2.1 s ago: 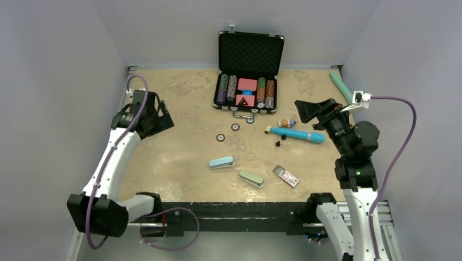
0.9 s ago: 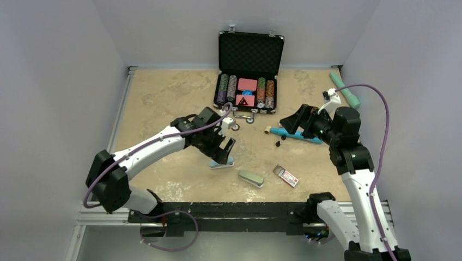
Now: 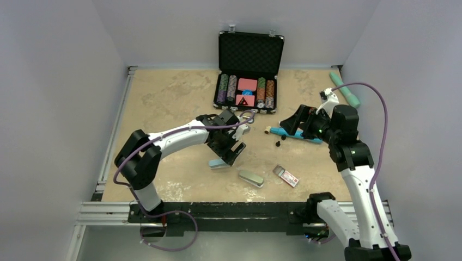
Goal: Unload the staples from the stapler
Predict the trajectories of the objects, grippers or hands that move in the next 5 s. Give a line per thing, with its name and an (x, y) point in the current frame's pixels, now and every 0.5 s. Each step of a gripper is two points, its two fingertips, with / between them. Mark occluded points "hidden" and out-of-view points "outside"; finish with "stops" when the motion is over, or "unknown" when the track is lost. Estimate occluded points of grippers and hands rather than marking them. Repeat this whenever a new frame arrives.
light blue stapler: (222, 163) (224, 163) (228, 163) (229, 156) (228, 149) (227, 145) (228, 141) (229, 141) (230, 141) stops
robot's left gripper: (219, 153)/(232, 164) (223, 158)/(227, 162) (228, 156)/(232, 160) (228, 149)/(233, 153) (225, 141)/(230, 145) (223, 137)/(227, 141) (223, 133)/(228, 137) (225, 132)/(230, 136) stops
robot's right gripper: (281, 123)/(298, 124) (281, 122)/(298, 124) (281, 121)/(297, 124) (278, 116)/(289, 122) (272, 118)/(279, 128) (258, 125)/(264, 133) (247, 131)/(251, 137) (245, 133)/(248, 137) (244, 134)/(246, 138) (242, 136)/(244, 139) (242, 136)/(242, 136)

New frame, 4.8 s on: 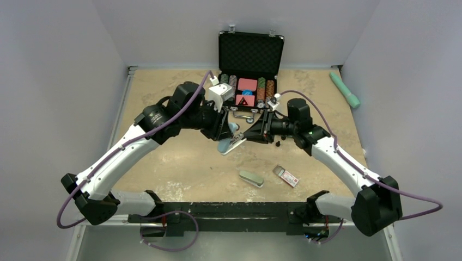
light blue stapler: (230, 141) (231, 149) (234, 156) (236, 160) (240, 161) (243, 163) (250, 156) (245, 148) (244, 143) (244, 143) (247, 147)
robot's left gripper: (228, 131)/(233, 135) (227, 140)/(232, 143) (229, 146)/(234, 147) (231, 154)/(237, 153) (229, 159)/(234, 156) (220, 164)/(222, 161) (218, 163)/(218, 163) (236, 138)/(251, 133) (240, 134)/(249, 132) (244, 134)/(249, 133) (238, 144)/(242, 142)
robot's right gripper: (242, 135)/(243, 138) (243, 141)/(243, 141) (242, 147)/(242, 147) (244, 154)/(244, 154) (250, 158)/(250, 159) (255, 158)/(255, 158) (259, 153)/(259, 153) (251, 136)/(251, 136) (250, 132)/(250, 133) (250, 131)/(250, 131) (258, 144)/(258, 144)

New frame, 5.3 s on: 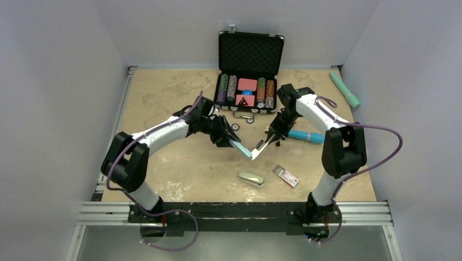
light blue stapler: (250, 150) (243, 155) (239, 151) (239, 138) (241, 130) (243, 139) (244, 143) (243, 141) (244, 129) (237, 122) (217, 129)
robot's left gripper: (235, 146)/(239, 141) (226, 155)/(229, 149) (212, 173)/(215, 167) (216, 153)/(220, 147) (232, 130)/(235, 125) (238, 142)/(240, 137) (239, 140)/(241, 136) (243, 135)/(244, 130) (250, 122)/(249, 117) (235, 118)/(237, 113) (179, 135)/(186, 133)
robot's right gripper: (268, 143)/(269, 143) (264, 153)/(265, 153) (267, 156)/(267, 156) (265, 142)/(265, 142) (248, 113)/(249, 114) (243, 120)/(245, 122) (242, 133)/(243, 134) (244, 125)/(244, 126) (247, 117)/(246, 118) (247, 106)/(249, 108) (255, 115)/(264, 118)

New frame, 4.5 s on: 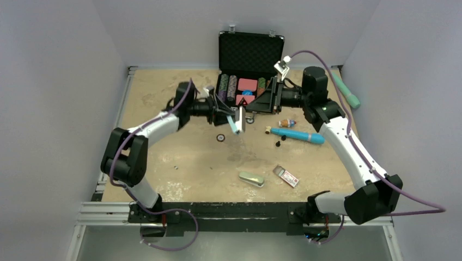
light blue stapler: (237, 122) (216, 130) (196, 137) (183, 142) (182, 143) (182, 143) (182, 143) (182, 143) (182, 143) (182, 143) hidden
pale green stapler: (251, 179) (251, 179) (251, 179) (251, 179) (251, 179) (251, 179) (251, 179) (251, 179) (251, 179) (251, 178) (248, 162)
robot's left gripper: (235, 120)/(237, 114) (179, 135)/(186, 133) (174, 133)/(181, 132) (168, 131)/(188, 128) (173, 131)/(195, 131) (196, 145)/(215, 153) (229, 160)/(240, 178) (243, 162)/(247, 180) (250, 174)/(251, 188) (252, 177)/(253, 182) (248, 160)/(251, 166)
robot's right gripper: (247, 107)/(249, 108) (255, 115)/(264, 117) (261, 120)/(271, 121) (260, 121)/(269, 121) (263, 122)/(272, 123) (262, 130)/(279, 133) (272, 135)/(289, 139) (279, 135)/(297, 138) (278, 135)/(296, 138) (278, 135)/(295, 138) (273, 120)/(288, 125)

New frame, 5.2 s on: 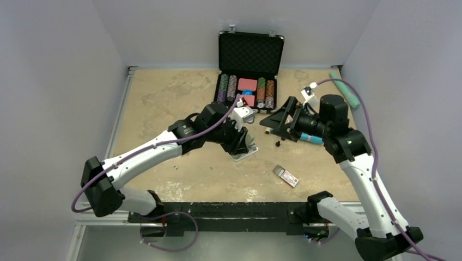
pale green stapler: (245, 148) (241, 137) (239, 142) (237, 148) (236, 147) (237, 145) (239, 142) (242, 138) (246, 133) (249, 128) (249, 125)
robot's left gripper: (244, 146)/(248, 150) (238, 133)/(242, 136) (235, 138)/(239, 137) (233, 144)/(236, 139) (234, 145)/(235, 139) (235, 144)/(236, 137) (237, 141)/(239, 135) (240, 138)/(242, 132) (242, 131)/(244, 126) (246, 127)/(247, 121) (247, 122)/(247, 116)
robot's right gripper: (261, 122)/(272, 131) (258, 130)/(263, 139) (265, 117)/(273, 120) (259, 125)/(265, 126) (253, 137)/(258, 136) (250, 138)/(254, 137) (247, 130)/(253, 134) (248, 134)/(257, 144) (264, 129)/(266, 144) (261, 120)/(260, 135) (260, 115)/(258, 126)

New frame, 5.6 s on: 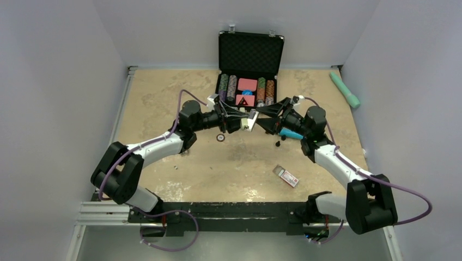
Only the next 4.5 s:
pale green stapler: (248, 120) (247, 124) (246, 128) (237, 144) (218, 159) (237, 135) (248, 111) (253, 108) (254, 116) (256, 119)
robot's left gripper: (248, 121)/(248, 115) (249, 120)/(249, 114) (244, 128)/(244, 121) (231, 146)/(233, 139) (215, 171)/(220, 165) (239, 140)/(242, 134) (249, 112)/(248, 106) (255, 105)/(253, 99) (254, 117)/(254, 111) (255, 121)/(257, 115)
robot's right gripper: (256, 109)/(254, 119) (252, 113)/(251, 119) (252, 122)/(252, 126) (251, 139)/(253, 144) (254, 145)/(255, 146) (237, 118)/(243, 134) (250, 92)/(248, 107) (236, 94)/(237, 107) (244, 101)/(245, 112) (250, 103)/(250, 109)

